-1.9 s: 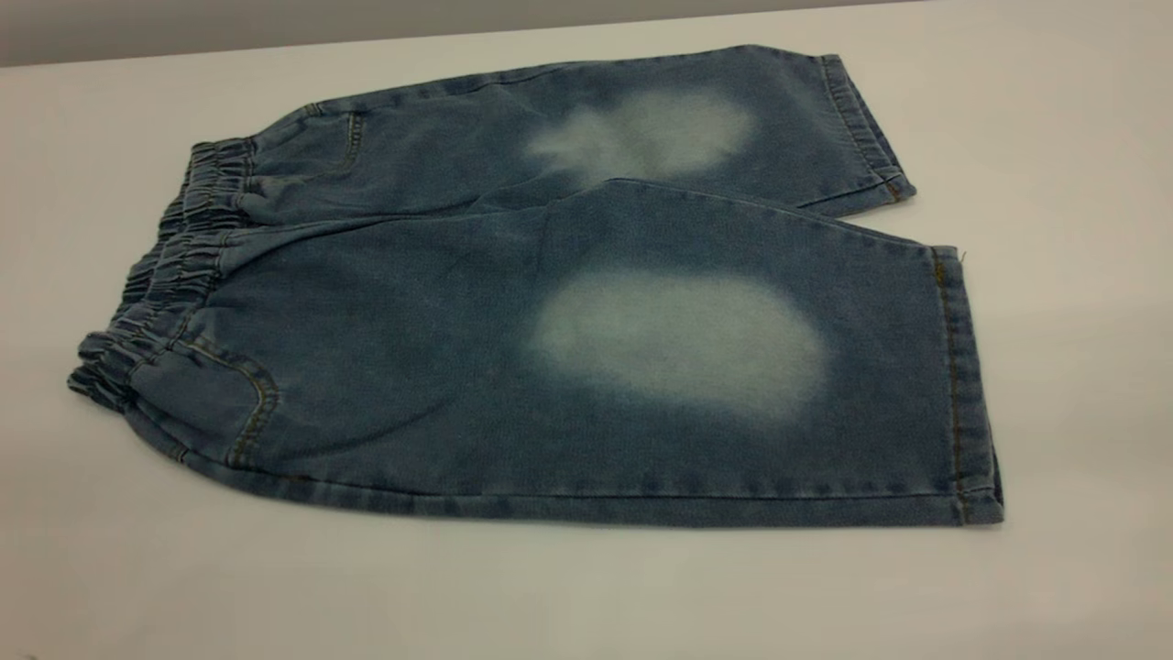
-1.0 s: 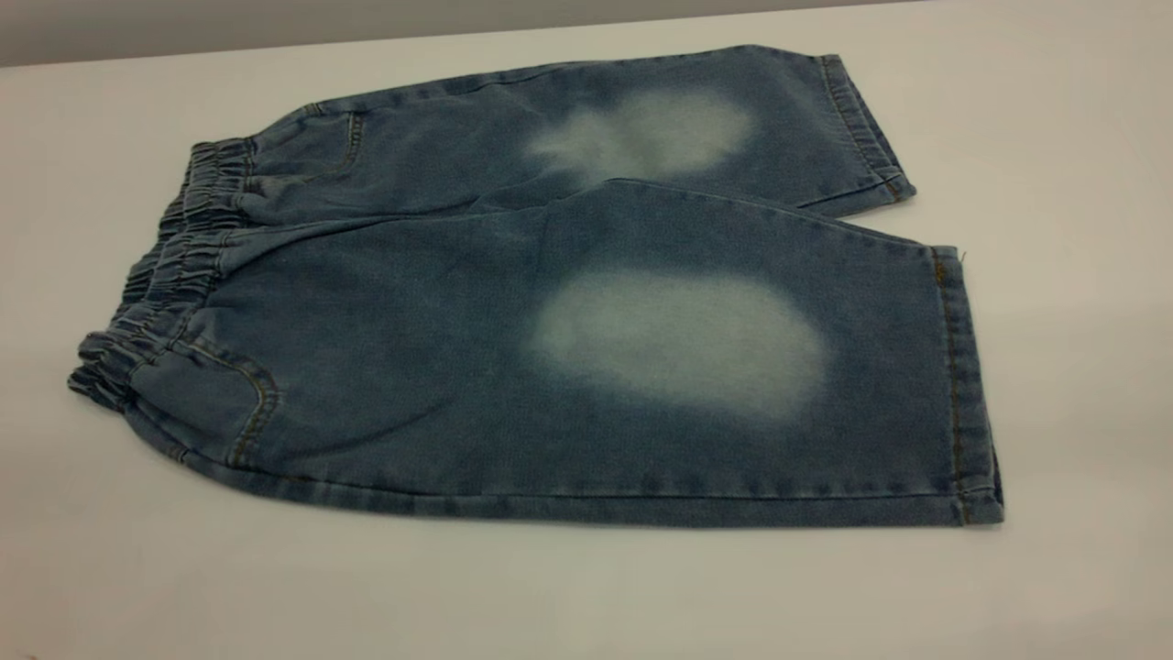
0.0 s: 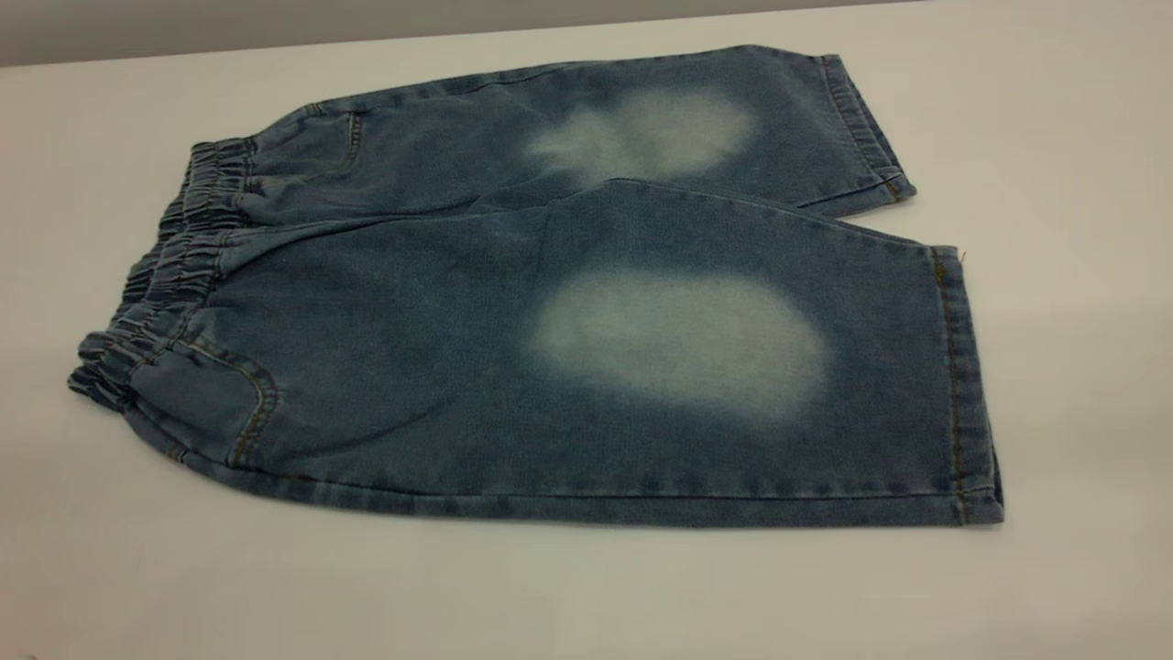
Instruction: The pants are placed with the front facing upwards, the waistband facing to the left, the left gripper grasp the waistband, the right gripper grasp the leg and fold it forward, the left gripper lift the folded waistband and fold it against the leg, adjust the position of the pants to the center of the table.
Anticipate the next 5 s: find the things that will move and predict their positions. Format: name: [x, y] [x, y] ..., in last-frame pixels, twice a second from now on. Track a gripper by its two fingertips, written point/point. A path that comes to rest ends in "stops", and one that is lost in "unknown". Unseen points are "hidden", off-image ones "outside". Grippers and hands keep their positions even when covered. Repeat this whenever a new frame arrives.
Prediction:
left gripper: outside outside outside outside outside [33, 326]/[0, 323] outside [30, 269]/[2, 341] [91, 313]/[48, 396] [130, 338]/[86, 405] [155, 352]/[119, 384]

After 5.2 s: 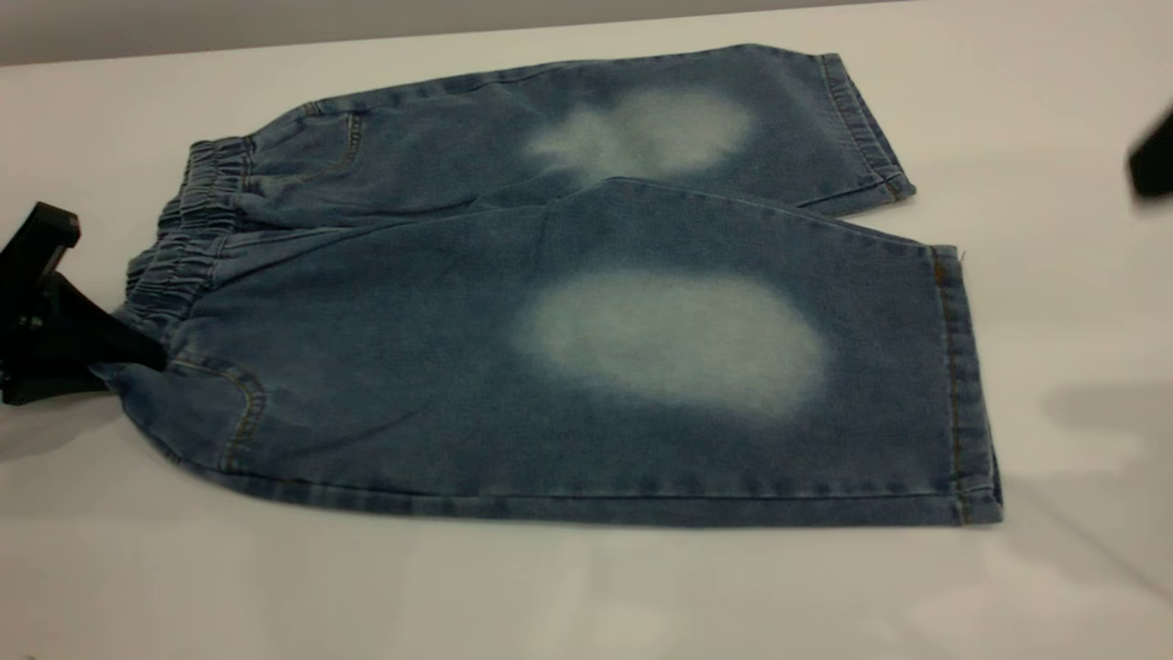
left gripper: [165, 358]/[132, 376] [165, 324]/[134, 346] [178, 290]/[147, 313] [178, 287]/[147, 311] [178, 284]/[147, 308] [179, 280]/[149, 304] [180, 277]/[150, 301] [180, 277]/[150, 301] [180, 279]/[150, 303] [173, 277]/[142, 301] [141, 263]/[108, 286]
right gripper: [1136, 180]/[1171, 205] [1050, 362]/[1117, 395] [968, 495]/[1045, 530] [945, 507]/[1015, 538] [933, 511]/[1004, 543] [890, 460]/[956, 494] [867, 424]/[929, 457] [885, 426]/[952, 454] [903, 441]/[968, 461] [924, 415]/[963, 427] [968, 307]/[1006, 323]

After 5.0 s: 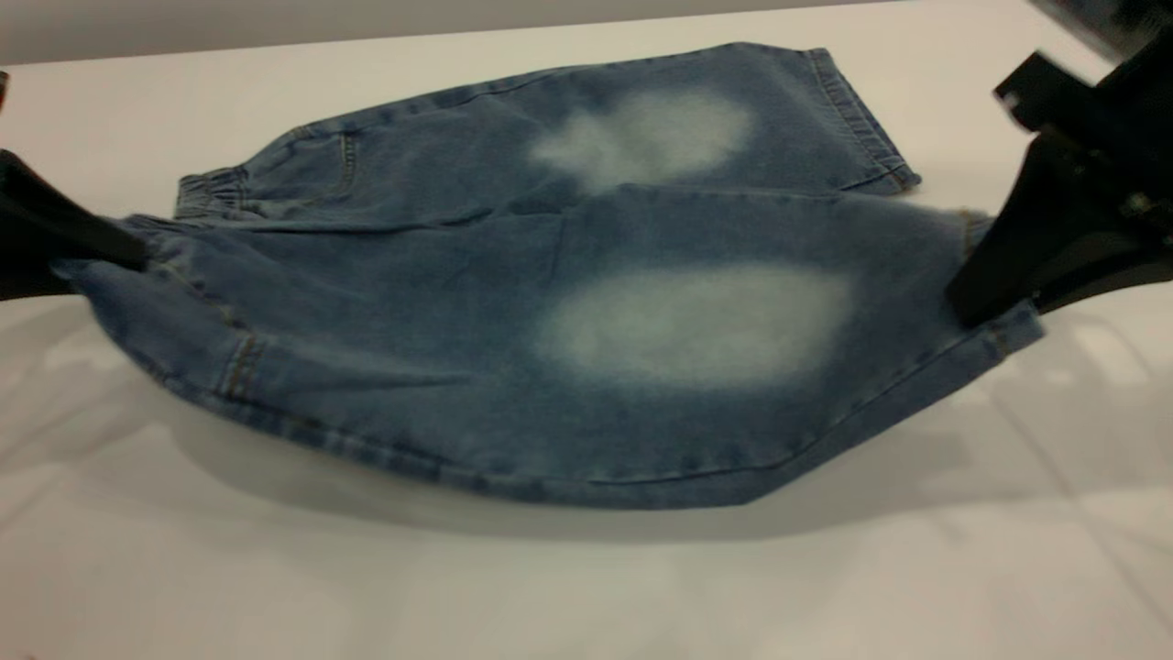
blue denim pants: [568, 286] [550, 349] [554, 266] [466, 190] [425, 166] [396, 154] [385, 154] [377, 149] [369, 144] [364, 141] [392, 137]
left gripper: [147, 255]/[114, 279] [86, 329]/[52, 351] [95, 233]/[59, 264] [21, 67]/[3, 98] [7, 57]/[0, 81] outside outside outside outside outside outside
right gripper: [957, 308]/[995, 325] [1070, 270]/[1111, 285] [1008, 77]/[1052, 95] [908, 0]/[939, 7] [869, 0]/[898, 4] outside [752, 0]/[776, 8] [745, 0]/[768, 9] [739, 0]/[761, 11] [737, 0]/[759, 11] [742, 0]/[770, 2]

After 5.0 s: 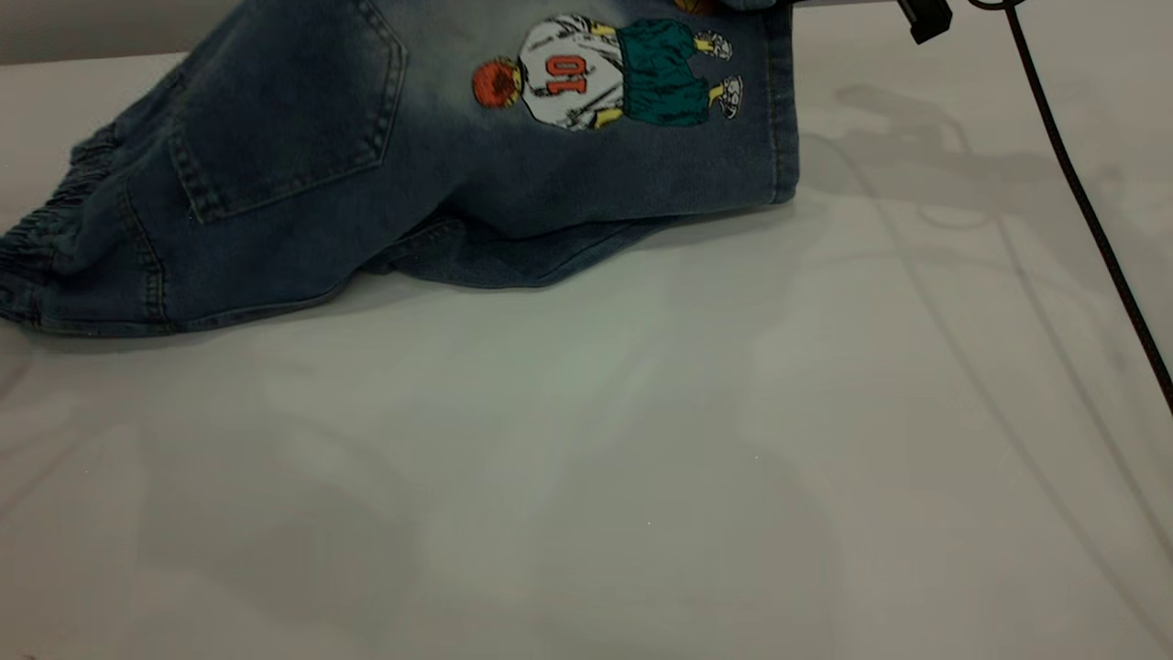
blue denim pants: [392, 137] [391, 144] [388, 177] stops
left gripper: outside outside outside [9, 141]/[0, 150] outside outside outside outside [22, 284]/[6, 361] [29, 282]/[11, 343] [38, 274]/[18, 313]

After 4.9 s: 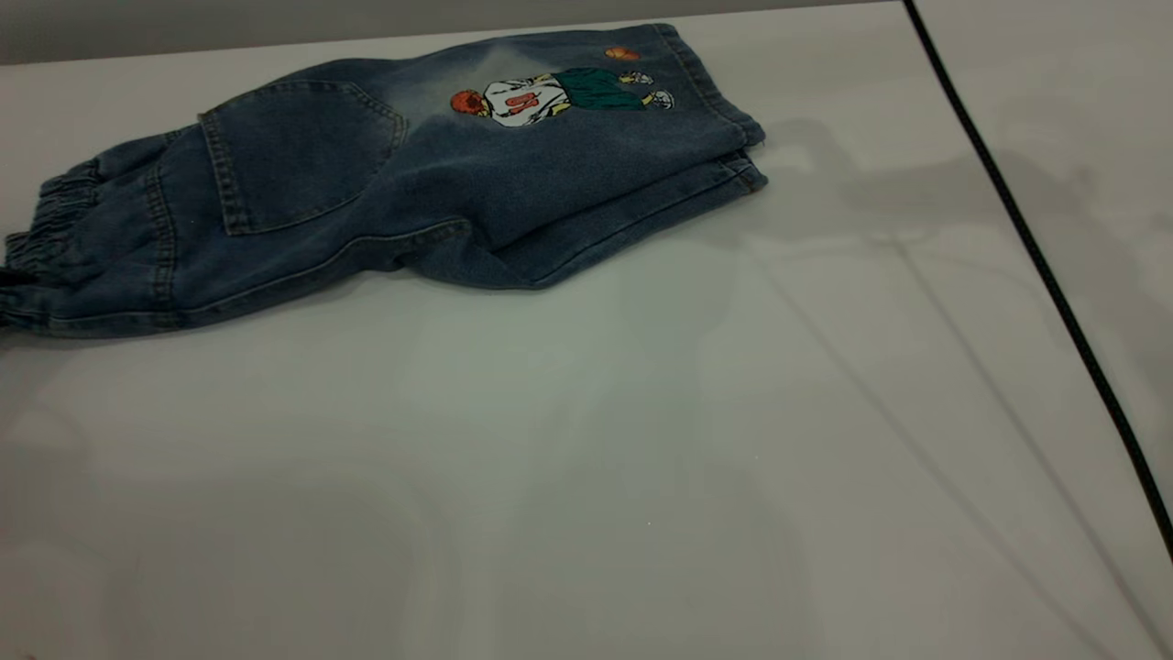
blue denim pants: [388, 174] [405, 183] [402, 207] [367, 243] [318, 271] [304, 277] [321, 263] [337, 274] [357, 280] [388, 289] [421, 301]
left gripper: [38, 279]/[18, 321] [34, 247]/[16, 275] [20, 212]/[8, 233] [7, 191]/[0, 211] outside outside outside outside outside outside [430, 22]/[407, 48]
right gripper: outside outside [418, 35]/[488, 79] [325, 155]/[420, 187] [197, 336]/[309, 349] [250, 334]/[351, 345] [364, 328]/[451, 326] [388, 301]/[475, 296] [414, 174]/[502, 182] outside outside

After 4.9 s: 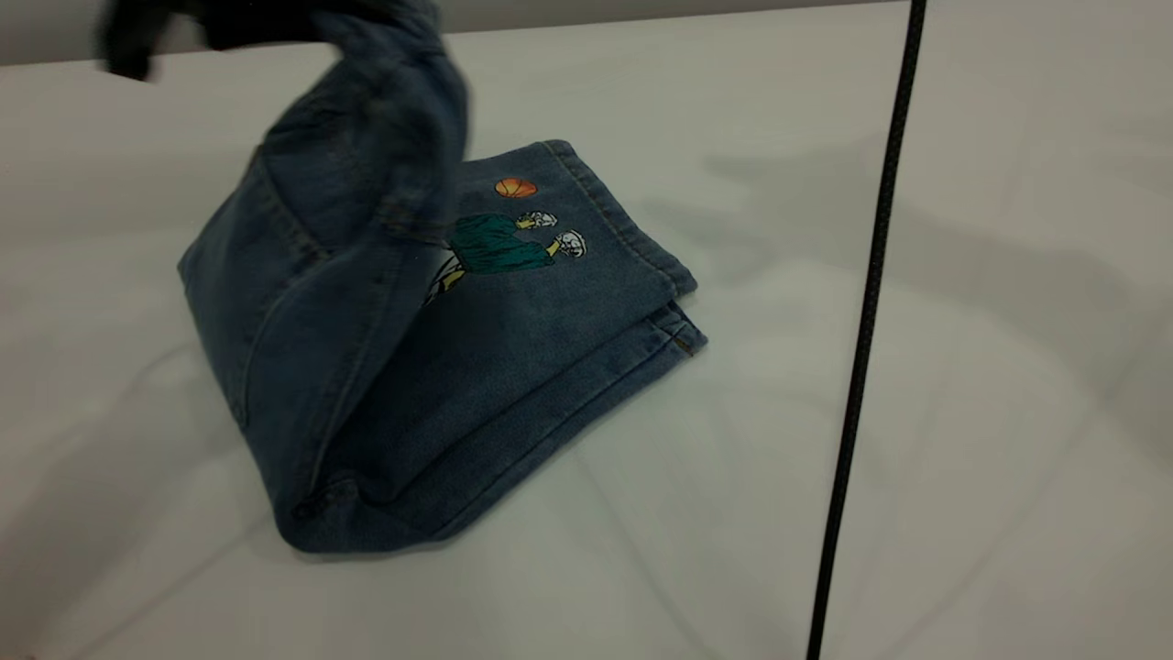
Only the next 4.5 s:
blue denim pants: [414, 299] [442, 307] [460, 314] [462, 317] [462, 317] [462, 317] [462, 319] [527, 319] [551, 339] [573, 361]
left gripper: [403, 11]/[381, 37] [516, 57]/[489, 85] [529, 63]/[499, 79] [453, 33]/[422, 29] outside outside outside outside outside outside
right gripper: outside outside outside outside outside [414, 245]/[488, 184] [453, 288]/[518, 224] [537, 302]/[615, 250] [537, 269]/[624, 226] [533, 234]/[629, 200]

